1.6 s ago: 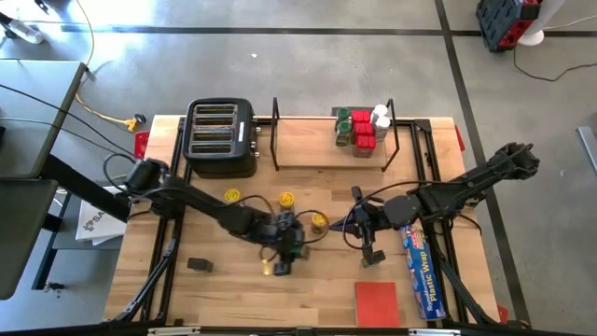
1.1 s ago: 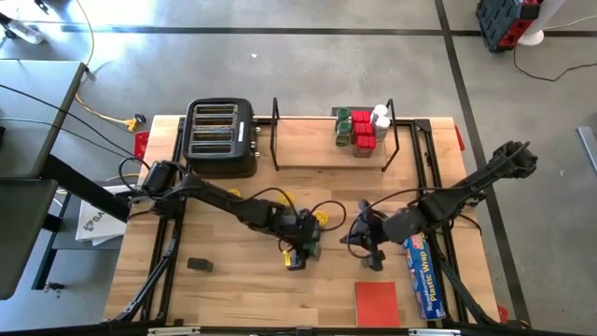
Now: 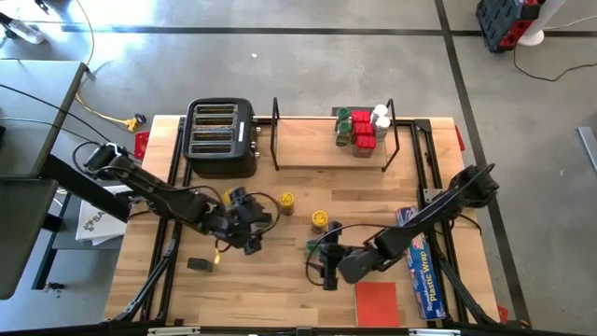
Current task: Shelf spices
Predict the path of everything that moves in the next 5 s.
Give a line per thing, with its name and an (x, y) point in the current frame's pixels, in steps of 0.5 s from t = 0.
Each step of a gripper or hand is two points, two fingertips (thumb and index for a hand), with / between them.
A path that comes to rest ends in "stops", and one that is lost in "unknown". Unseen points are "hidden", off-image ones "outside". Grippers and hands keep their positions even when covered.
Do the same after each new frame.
green-lidded spice jar: (312, 249) (313, 250) (313, 250) (316, 243) (328, 210) (340, 176) (338, 156) (339, 151) stops
robot's left gripper: (265, 208)/(271, 228) (259, 223)/(265, 242) (259, 221)/(265, 240) (260, 220)/(266, 239) (261, 221)/(267, 240) (275, 212)/(279, 232) (280, 193)/(286, 213) (283, 186)/(289, 205) stops
robot's right gripper: (305, 261)/(307, 243) (306, 251)/(314, 234) (306, 252)/(312, 236) (304, 252)/(311, 237) (304, 253)/(308, 241) (333, 182)/(334, 169) (334, 158)/(333, 147) (333, 154)/(331, 142) (335, 152)/(334, 137) (345, 148)/(345, 139) (342, 144)/(342, 144)

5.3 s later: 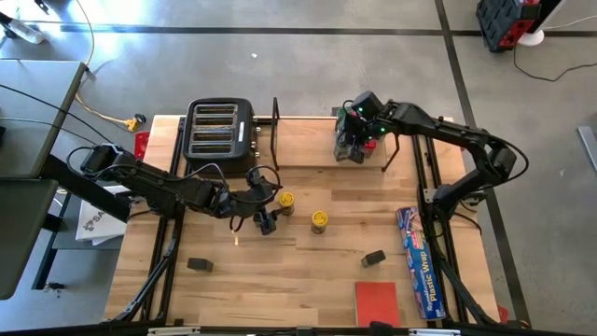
robot's right gripper: (343, 142)/(343, 142) (342, 141)/(342, 141) (340, 142)/(340, 142) (344, 141)/(344, 141) (346, 142)/(346, 142) (342, 153)/(342, 153) (342, 165)/(342, 165) (338, 158)/(338, 158) (330, 155)/(330, 155) (328, 148)/(328, 148) (320, 149)/(320, 149)

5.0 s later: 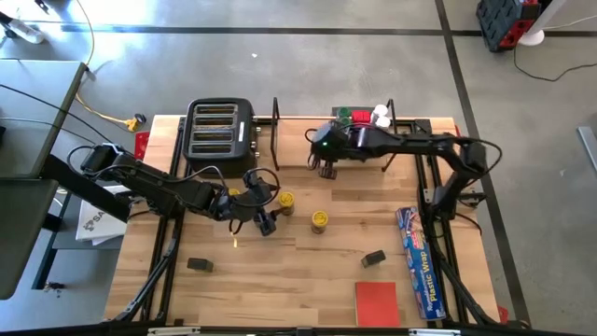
black-lidded spice jar: (262, 219) (262, 219) (262, 219) (262, 219) (262, 219) (262, 219) hidden (319, 125) (321, 124) stops
hand on the left: outside outside outside outside outside outside outside (301, 318)/(296, 307) (303, 309)/(299, 298) (302, 312)/(299, 301) (296, 330)/(292, 322)
robot's left gripper: (281, 187)/(288, 206) (283, 186)/(290, 205) (267, 191)/(273, 211) (263, 205)/(265, 225) (266, 206)/(264, 225) (267, 211)/(267, 220) (291, 185)/(292, 193) (320, 128)/(320, 135) (320, 119)/(320, 126) (326, 113)/(326, 125) (321, 110)/(321, 122)
robot's right gripper: (320, 149)/(320, 149) (338, 98)/(338, 98) (332, 123)/(332, 123) (337, 191)/(337, 191) (337, 194)/(337, 194) (340, 197)/(340, 197) (353, 195)/(353, 195) stops

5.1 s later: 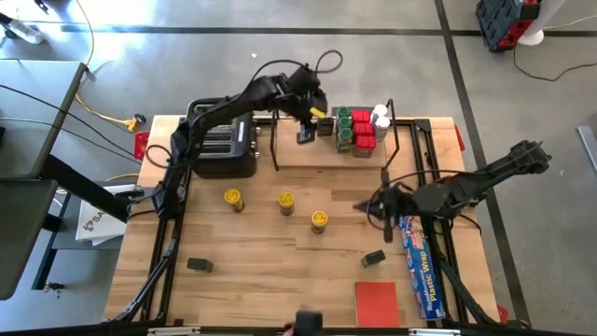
robot's left gripper: (320, 118)/(320, 129) (309, 165)/(310, 174) (289, 174)/(292, 184) (289, 178)/(292, 187) (280, 180)/(282, 189) (270, 183)/(273, 192) stops
robot's right gripper: (353, 206)/(353, 206) (376, 255)/(373, 246) (377, 265)/(371, 247) (374, 264)/(371, 253) (354, 232)/(353, 225) (320, 156)/(320, 149) (321, 144)/(320, 138) (323, 141)/(323, 132) (323, 135)/(323, 126) (316, 149)/(315, 143) (326, 146)/(326, 145)

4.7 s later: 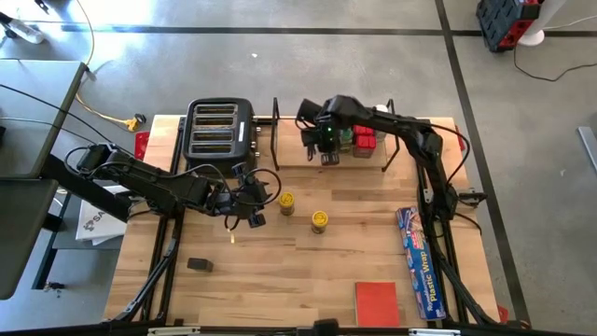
black-lidded spice jar: (200, 265) (200, 265) (200, 265) (200, 265) (200, 265) (200, 265) hidden hidden (282, 239) stops
robot's left gripper: (269, 184)/(272, 193) (269, 185)/(272, 194) (269, 185)/(272, 194) (270, 188)/(273, 197) (224, 238)/(223, 248) (196, 254)/(195, 268) (199, 253)/(197, 270) (217, 259)/(217, 267) (277, 230)/(277, 239) (290, 237)/(288, 250) (261, 204)/(263, 220)
robot's right gripper: (322, 151)/(322, 148) (326, 142)/(326, 142) (326, 139)/(326, 139) (322, 139)/(322, 139) (311, 177)/(311, 176) (310, 209)/(310, 209) (310, 209)/(310, 209) (315, 214)/(315, 214) (326, 213)/(326, 213) (327, 226)/(327, 226) (306, 248)/(302, 235)

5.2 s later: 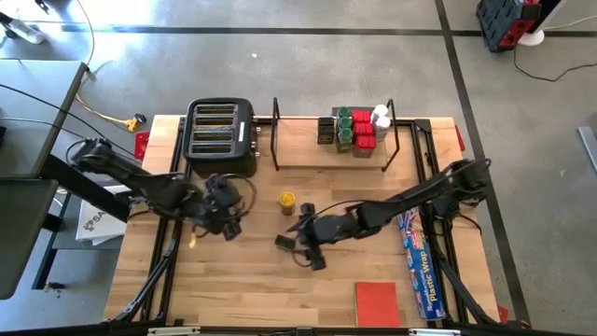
black-lidded spice jar: (285, 243) hidden hidden hidden hidden hidden hidden hidden (326, 144) stops
robot's left gripper: (243, 197)/(249, 211) (240, 208)/(245, 222) (241, 212)/(246, 226) (244, 213)/(250, 228) (253, 210)/(259, 225) (255, 195)/(263, 208) (258, 194)/(266, 208) (259, 197)/(266, 211) (259, 194)/(266, 209) (260, 200)/(267, 215) (262, 206)/(268, 220)
robot's right gripper: (291, 252)/(287, 233) (278, 248)/(280, 230) (280, 246)/(282, 235) (284, 235)/(284, 227) (312, 159)/(312, 152) (323, 149)/(324, 140) (323, 143)/(324, 133) (316, 161)/(315, 149) (326, 236)/(325, 224) (321, 228)/(316, 211) (321, 231)/(314, 209)

